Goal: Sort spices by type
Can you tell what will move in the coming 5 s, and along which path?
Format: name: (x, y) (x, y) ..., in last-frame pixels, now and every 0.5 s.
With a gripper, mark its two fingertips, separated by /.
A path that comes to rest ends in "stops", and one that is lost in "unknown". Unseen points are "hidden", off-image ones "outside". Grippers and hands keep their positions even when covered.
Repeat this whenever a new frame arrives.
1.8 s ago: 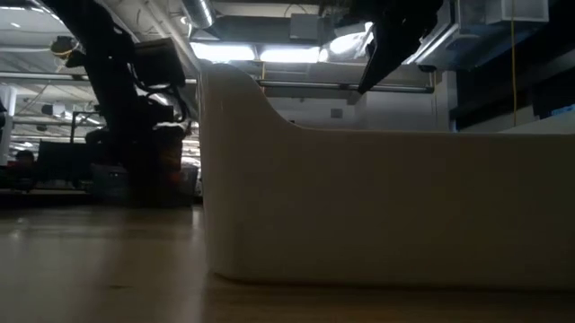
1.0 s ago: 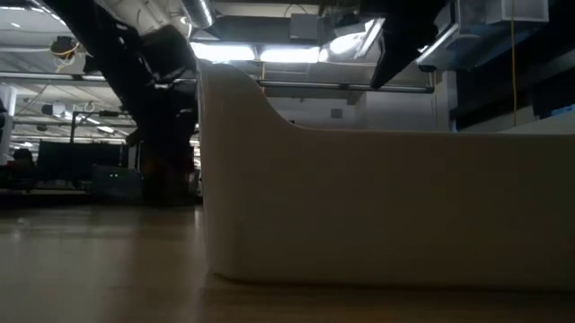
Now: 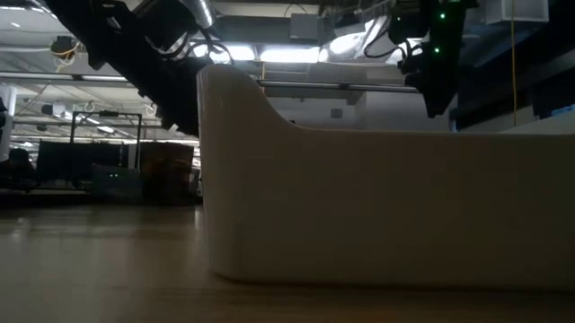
spice jar with green lid: hidden hidden hidden hidden hidden hidden hidden hidden (402, 118) (393, 88) (388, 40)
robot's right gripper: (437, 113)/(445, 110) (457, 128)/(478, 120) (467, 152)/(490, 141) (478, 170)/(503, 159) (471, 177)/(498, 168) (471, 189)/(498, 182) (474, 188)/(489, 184) (467, 185)/(480, 183) (423, 149)/(430, 150) (399, 90)/(398, 100) (407, 14)/(396, 47)

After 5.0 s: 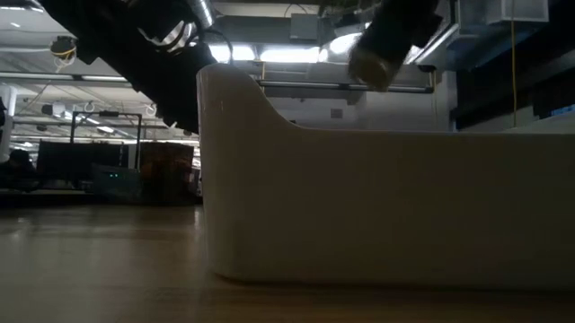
spice jar with green lid: (388, 40) (397, 20) (422, 90) (443, 153) (444, 173) stops
robot's right gripper: (407, 14)/(396, 47) outside/(406, 13) (469, 77)/(443, 100) (469, 150)/(441, 154) (463, 165)/(433, 165) (497, 121)/(447, 139) (549, 48)/(494, 82) outside outside outside outside

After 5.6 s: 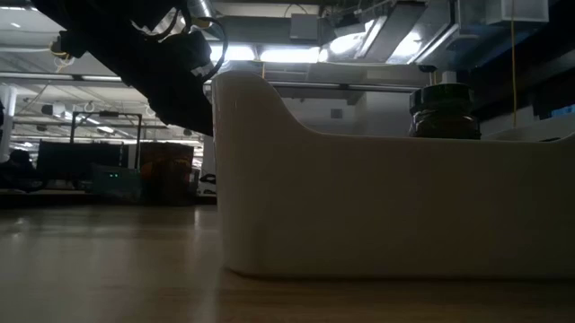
spice jar with green lid: (445, 176) (445, 176) (445, 176) (445, 176) (445, 176) (445, 176) (445, 176) (445, 176) (445, 176) (447, 176) (457, 176)
spice jar with green lid: hidden hidden hidden hidden hidden hidden (472, 5) (322, 7) (304, 25) (367, 128) (393, 163)
robot's right gripper: outside outside outside outside outside outside outside outside outside/(311, 11) (382, 98)/(362, 106) (401, 122)/(377, 127)

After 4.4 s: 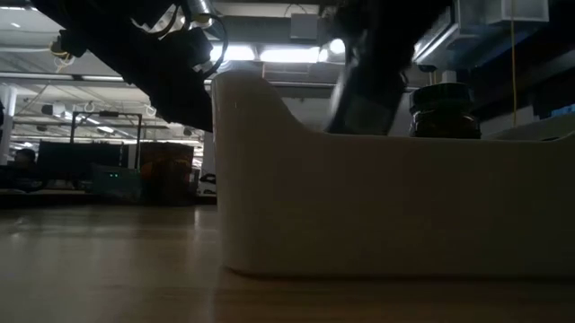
spice jar with green lid: (445, 176) (455, 176) (472, 174) stops
spice jar with green lid: (362, 121) (388, 156) (400, 170) (399, 173) (395, 174) (391, 175) stops
robot's left gripper: (227, 132)/(229, 128) (227, 132)/(229, 128) (227, 132)/(229, 128) (227, 132)/(229, 128) (227, 132)/(229, 128) (227, 132)/(229, 128) (231, 127)/(235, 122) (251, 63)/(248, 45) outside outside outside
robot's right gripper: (372, 82)/(354, 94) (400, 122)/(376, 126) (417, 147)/(389, 148) (416, 151)/(385, 151) (418, 71)/(387, 93) outside/(373, 13) outside (499, 86)/(495, 93) (451, 67)/(459, 79) (438, 49)/(450, 64) (430, 59)/(441, 77)

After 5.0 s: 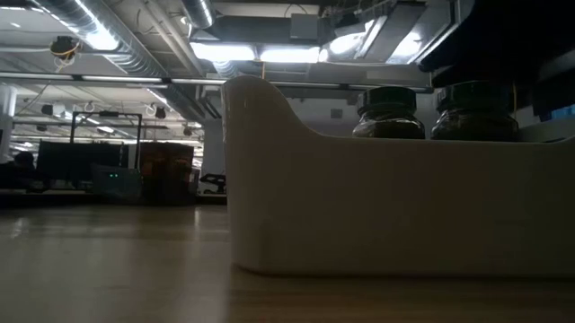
spice jar with green lid: hidden hidden hidden hidden hidden hidden (131, 11) (268, 5) (299, 69) (302, 134) (302, 160)
robot's left gripper: outside outside outside outside outside outside outside outside (272, 46)/(272, 18) (286, 112)/(285, 99) (294, 141)/(293, 133)
robot's right gripper: (430, 59)/(441, 77) (428, 60)/(435, 86) (427, 58)/(435, 84) (427, 58)/(435, 84) (430, 60)/(436, 87) (430, 60)/(436, 87) stops

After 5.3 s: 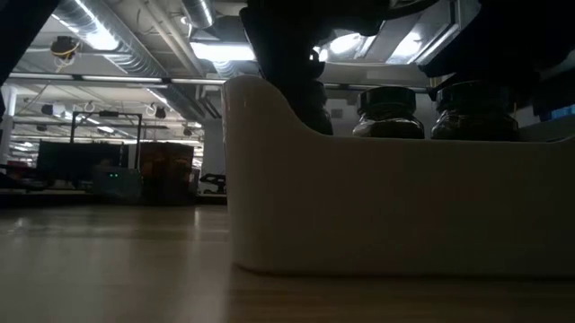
robot's left gripper: (296, 141)/(293, 132) (292, 143)/(291, 124) (269, 19)/outside (115, 11)/outside (58, 80)/outside (145, 67)/(79, 26) (167, 69)/(112, 43) stops
robot's right gripper: (434, 66)/(438, 91) (434, 67)/(438, 91) (433, 66)/(438, 91) (432, 45)/(433, 74) outside outside outside outside outside stops

